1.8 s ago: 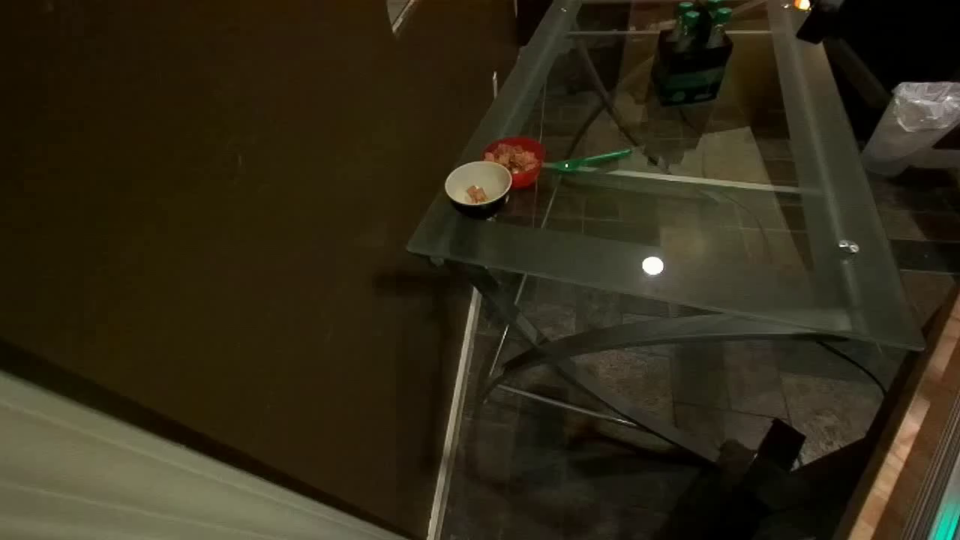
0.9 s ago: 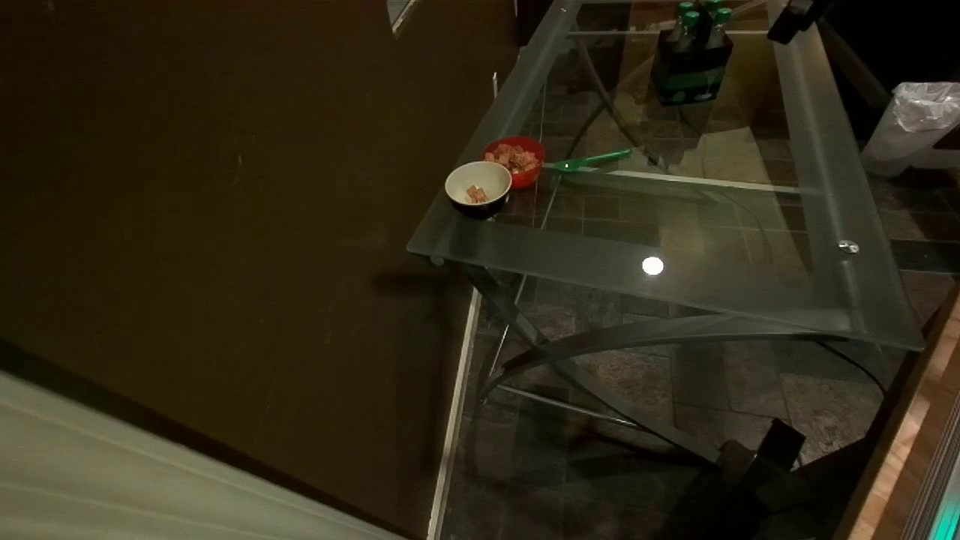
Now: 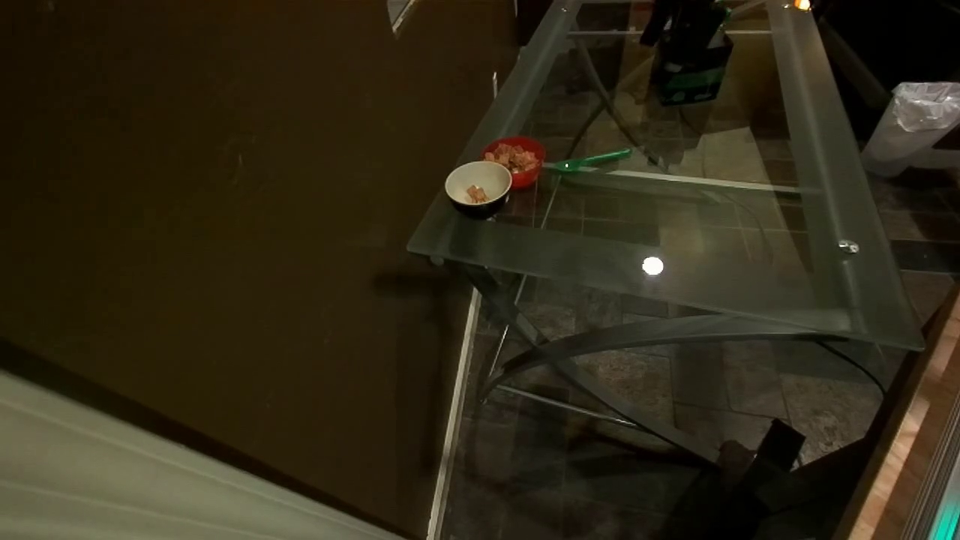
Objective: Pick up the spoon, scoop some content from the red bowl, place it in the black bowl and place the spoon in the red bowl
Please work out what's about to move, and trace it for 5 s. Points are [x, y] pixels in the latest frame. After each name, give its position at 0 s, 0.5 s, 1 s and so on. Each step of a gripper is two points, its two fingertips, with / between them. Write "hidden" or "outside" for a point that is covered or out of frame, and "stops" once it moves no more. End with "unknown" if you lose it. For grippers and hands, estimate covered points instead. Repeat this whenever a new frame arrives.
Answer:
gripper: [644, 49]/[655, 85] [603, 63]/[618, 99] [607, 72]/[621, 107] [609, 103]/[624, 137] [596, 117]/[614, 151] [587, 135]/[608, 165] [586, 138]/[607, 167] [586, 139]/[606, 168] [584, 152]/[598, 172] [585, 162]/[589, 168] [586, 157]/[590, 161]

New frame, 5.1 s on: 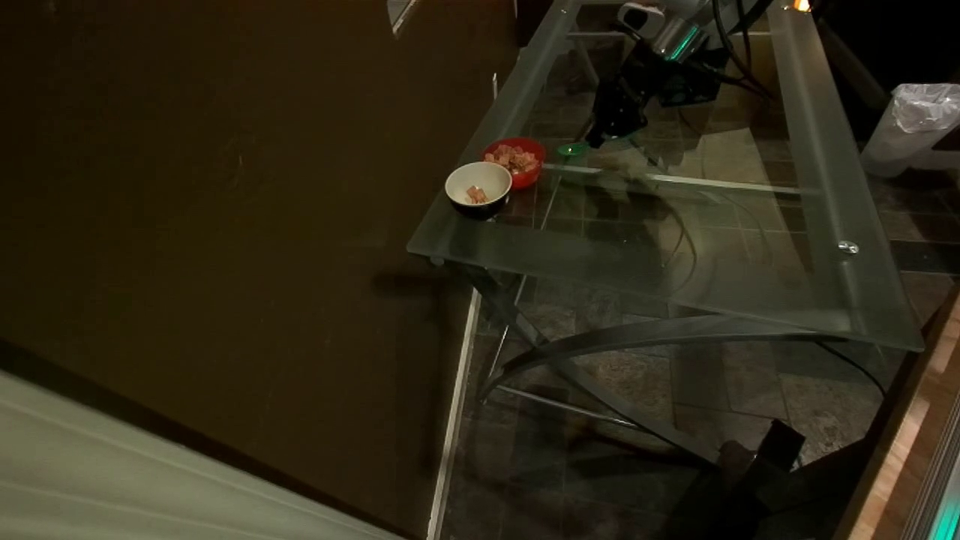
green plastic spoon: [594, 143] [592, 111] [569, 104] [563, 108] [558, 112] [552, 116] [547, 118] [539, 122] [532, 128] [525, 135] [521, 141]
gripper: [589, 146]/[593, 150] [589, 112]/[594, 117] [566, 102]/[571, 107] [561, 105]/[566, 111] [559, 107]/[564, 113] [551, 110]/[556, 114] [545, 109]/[549, 114] [539, 112]/[544, 117] [539, 112]/[544, 117] [530, 120]/[535, 125] [524, 130]/[529, 135]

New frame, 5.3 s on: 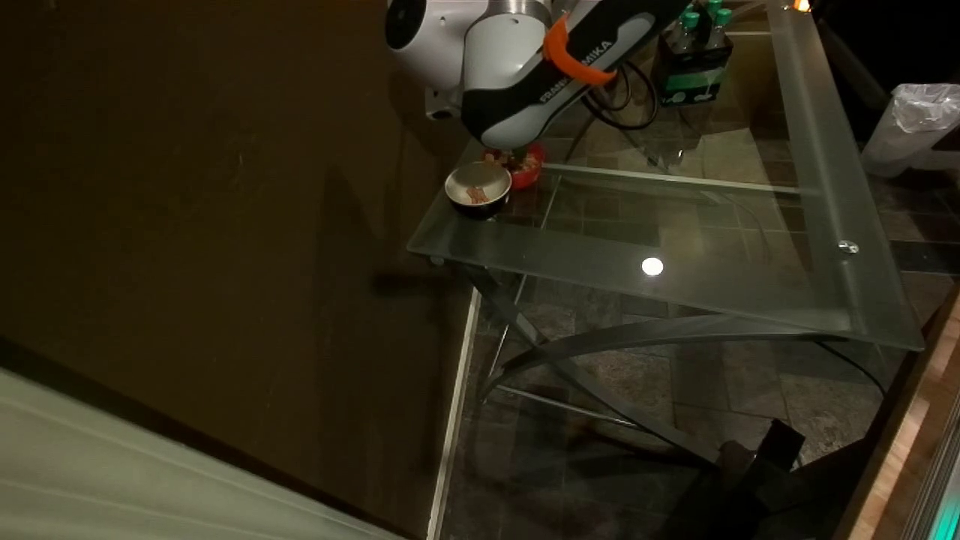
gripper: [523, 130]/[528, 135] [522, 127]/[528, 131] [513, 127]/[518, 131] [508, 126]/[514, 129] [505, 126]/[511, 129] [502, 129]/[508, 132] [503, 131]/[509, 134] [503, 131]/[509, 134] [504, 129]/[510, 132] [498, 139]/[504, 143] [499, 142]/[505, 145]

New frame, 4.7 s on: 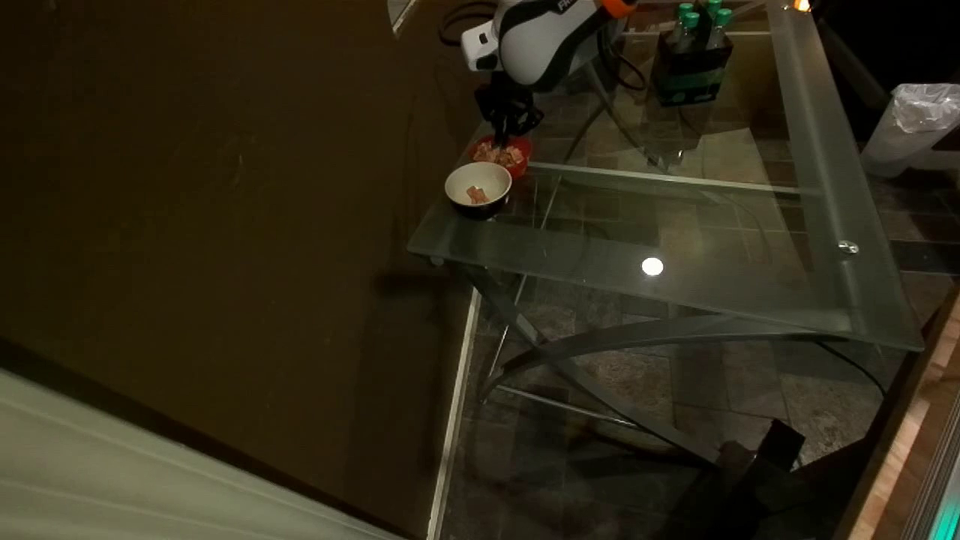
green plastic spoon: [501, 139] [504, 139] [506, 139] [509, 139] [512, 138] [514, 135] [515, 134] [516, 128] [512, 117] [493, 122] [487, 132]
tan cereal pieces: [498, 154] [499, 154] [500, 154] [501, 154] [503, 153] [504, 151] [506, 149] [508, 142] [504, 132] [486, 137] [481, 146]
gripper: [497, 141]/[503, 145] [501, 142]/[507, 145] [499, 146]/[505, 150] [502, 146]/[508, 149] [504, 145]/[510, 149] [507, 144]/[513, 148] [510, 142]/[516, 145] [514, 134]/[520, 138] [511, 119]/[517, 123] [492, 119]/[498, 123] [478, 147]/[485, 150]

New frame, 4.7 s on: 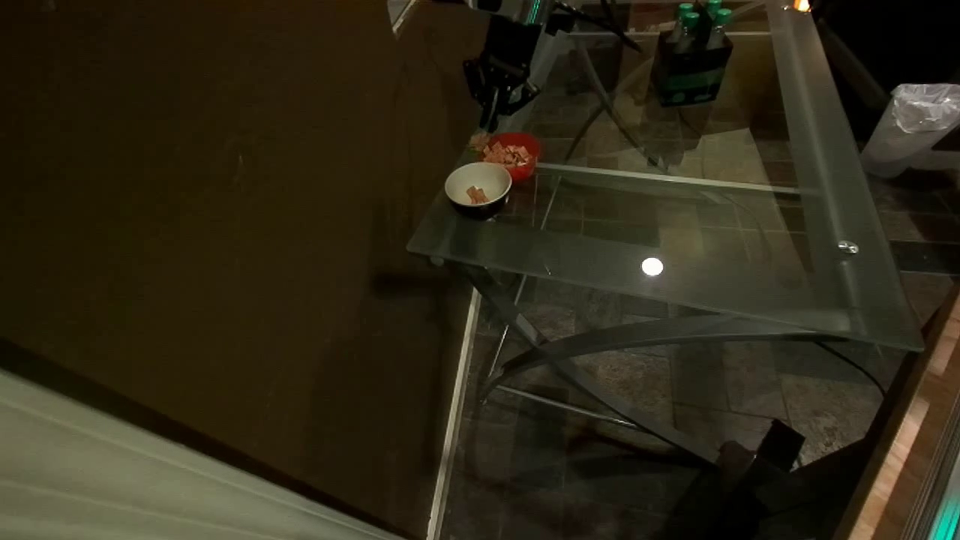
green plastic spoon: [486, 126] [488, 135] [490, 145] [489, 149] [491, 144] [495, 138] [508, 123] [523, 109] [525, 115] [520, 131] [516, 139]
tan cereal pieces: [478, 141] [482, 148] [486, 155] [484, 162] [480, 183] [479, 193] stops
gripper: [485, 127]/[491, 131] [479, 152]/[486, 155] [491, 138]/[499, 141] [489, 138]/[497, 141] [488, 132]/[496, 134] [489, 130]/[498, 133] [503, 111]/[511, 113] [524, 97]/[531, 101] [526, 118]/[532, 123] [519, 131]/[524, 135] [512, 135]/[516, 140]

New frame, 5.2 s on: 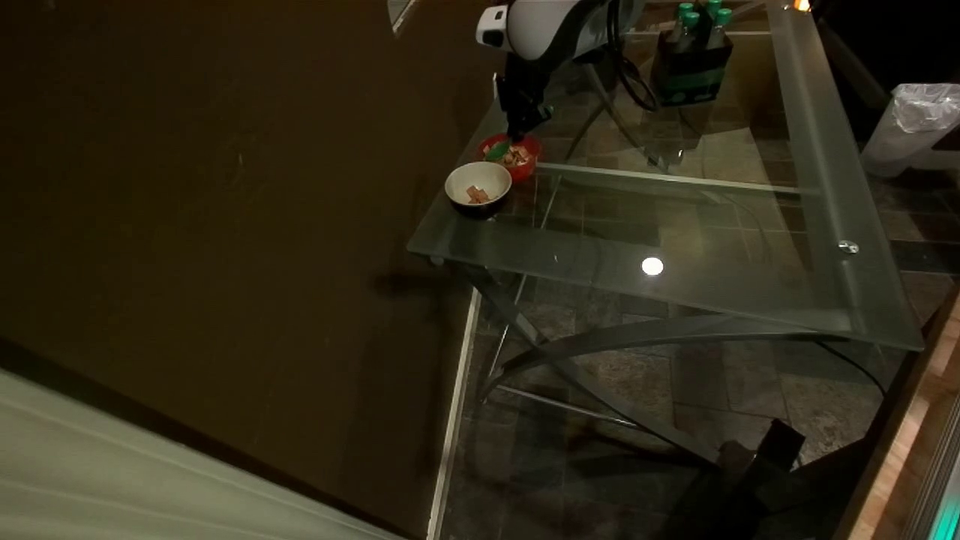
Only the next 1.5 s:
gripper: [511, 137]/[515, 142] [508, 137]/[517, 147] [504, 105]/[529, 128] [549, 78]/[579, 99]

